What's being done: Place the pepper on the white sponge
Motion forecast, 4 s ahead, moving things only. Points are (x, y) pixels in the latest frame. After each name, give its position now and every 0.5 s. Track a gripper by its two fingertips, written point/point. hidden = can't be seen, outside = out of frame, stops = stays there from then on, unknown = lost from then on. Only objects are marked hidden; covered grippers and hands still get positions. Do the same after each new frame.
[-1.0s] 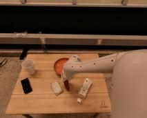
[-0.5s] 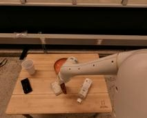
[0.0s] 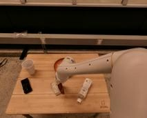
dark red pepper: (61, 87) (58, 87) (57, 87) (56, 86) (56, 86) stops
robot's right gripper: (58, 84)/(57, 84) (56, 84)/(55, 84) (54, 83)/(53, 84) (57, 82)/(49, 85) (61, 81)/(47, 87) (61, 81)/(47, 86) (62, 80)/(48, 85) (63, 77)/(49, 81) (64, 76)/(50, 80)

